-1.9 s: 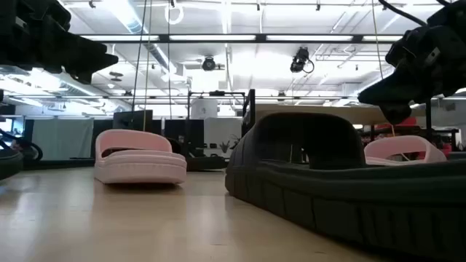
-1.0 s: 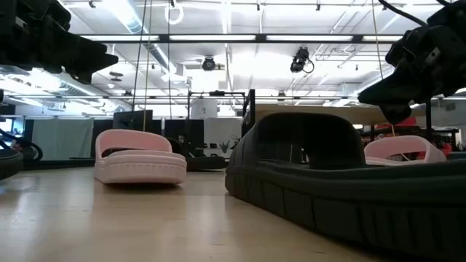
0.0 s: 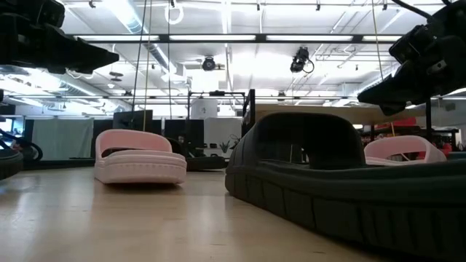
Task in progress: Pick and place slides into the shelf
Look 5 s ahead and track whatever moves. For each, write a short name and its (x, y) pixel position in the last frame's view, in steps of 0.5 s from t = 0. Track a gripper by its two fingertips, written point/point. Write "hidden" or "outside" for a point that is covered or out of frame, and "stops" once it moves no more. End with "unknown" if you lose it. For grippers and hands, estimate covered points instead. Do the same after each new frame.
pink slide sandal: (141, 157) (141, 157) (141, 157) (141, 157) (141, 157) (141, 157) (137, 158) (135, 158) (130, 159) (141, 101) (251, 6)
robot's left gripper: (118, 58)/(108, 55) (118, 48)/(108, 38) (119, 40)/(109, 26) (129, 36)/(126, 24) (156, 59)/(159, 55) (150, 123)/(149, 123) (154, 133)/(152, 136) (146, 124)/(141, 126) (146, 143)/(137, 154) (155, 118)/(154, 119) outside
robot's right gripper: (360, 96)/(357, 98) (356, 84)/(354, 87) (353, 57)/(350, 60) (349, 57)/(347, 60) (342, 39)/(342, 43) (337, 51)/(338, 53) (338, 74)/(339, 76) (340, 84)/(341, 86) (356, 118)/(357, 121) (361, 125)/(362, 129) (381, 146)/(384, 150)

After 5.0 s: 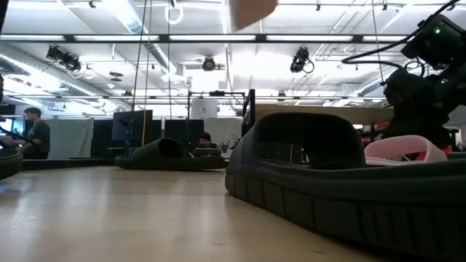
pink slide sandal: (251, 6) (277, 33) (299, 48) (314, 73) (314, 84) (314, 92) (319, 95) stops
robot's left gripper: outside (276, 32)/(277, 33) (294, 45)/(294, 46) (309, 78)/(309, 78) (306, 86)/(307, 86) (303, 93)/(308, 95) (307, 88)/(317, 93) (273, 26)/(281, 29) outside outside (118, 23)/(124, 17)
robot's right gripper: (381, 146)/(384, 150) (369, 107)/(368, 114) (416, 37)/(402, 48) outside/(436, 13) outside/(445, 9) outside/(445, 10) outside/(445, 11) outside/(442, 12) outside/(381, 3) (310, 3)/(308, 6) (269, 15)/(267, 17)

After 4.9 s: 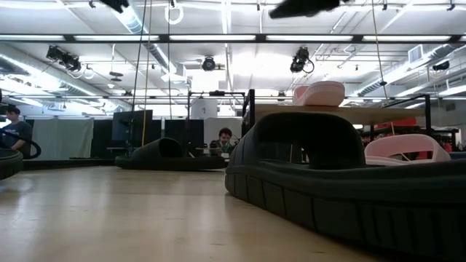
pink slide sandal: (319, 95) (319, 95) (319, 95) (319, 95) (319, 95) (323, 95) (344, 93) (366, 90) (381, 91) (392, 92) (394, 96)
robot's left gripper: (123, 14)/(129, 9) (106, 38)/(111, 34) (105, 41)/(110, 37) stops
robot's right gripper: (271, 12)/(269, 13) (318, 70)/(314, 68) (321, 84)/(318, 75) (324, 88)/(322, 79) (324, 101)/(321, 92) (324, 96)/(324, 92) (348, 62)/(348, 58) (370, 67)/(369, 64) (392, 80)/(392, 77) (401, 87)/(401, 83) (407, 94)/(409, 85)

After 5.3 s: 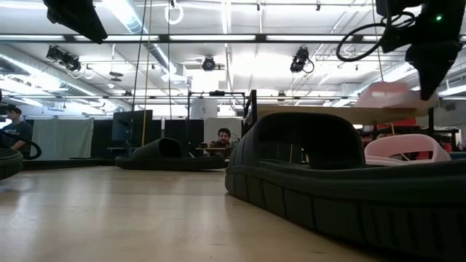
pink slide sandal: (395, 98) (407, 96) (408, 94) (408, 93) (398, 95) (393, 97) stops
robot's left gripper: (103, 43)/(107, 39) (103, 43)/(107, 39) (103, 43)/(107, 39) (103, 43)/(107, 39) (103, 43)/(107, 39) (103, 43)/(107, 39) (106, 42)/(111, 37) (122, 72)/(126, 71) (227, 63)/(227, 64) (312, 87)/(309, 92) (345, 106)/(341, 118)
robot's right gripper: (428, 100)/(431, 95) (401, 74)/(404, 72) (425, 39)/(425, 41) (457, 91)/(457, 91) (422, 96)/(422, 96) (418, 97)/(418, 97) (392, 67)/(392, 67) outside outside outside outside

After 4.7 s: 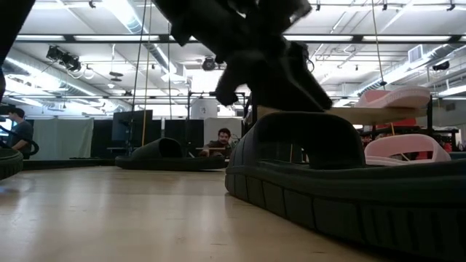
pink slide sandal: (405, 156) (405, 156) (404, 156) (401, 156) (394, 154) (366, 137) (338, 72) (317, 74) (327, 85) (345, 93) (347, 95)
black slide sandal: (348, 186) (348, 186) (349, 185) (352, 184) (355, 183) stops
robot's left gripper: (331, 108)/(324, 118) (350, 107)/(347, 116) (389, 125)/(390, 137) (361, 157)/(359, 171) (363, 161)/(362, 163) (360, 114)/(360, 114) (338, 16)/(338, 16) (323, 31)/(323, 32) (349, 86)/(350, 86) (362, 88)/(362, 88) (361, 65)/(361, 65)

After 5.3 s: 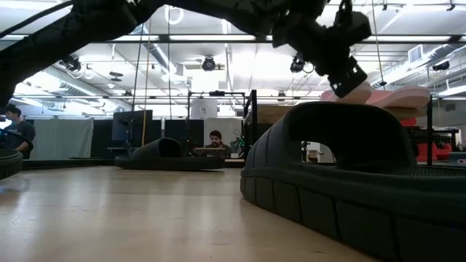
robot's left gripper: (356, 80)/(356, 80) (363, 82)/(365, 84) (359, 71)/(365, 75) (277, 78)/(278, 79) (203, 14)/(204, 14) (143, 33)/(143, 33) (181, 48)/(180, 47) (191, 62)/(190, 60) (164, 100)/(164, 100) (168, 100)/(168, 100) (198, 85)/(198, 85)
robot's right gripper: outside outside outside outside outside outside outside outside (336, 82)/(333, 83) (435, 93)/(419, 103) outside

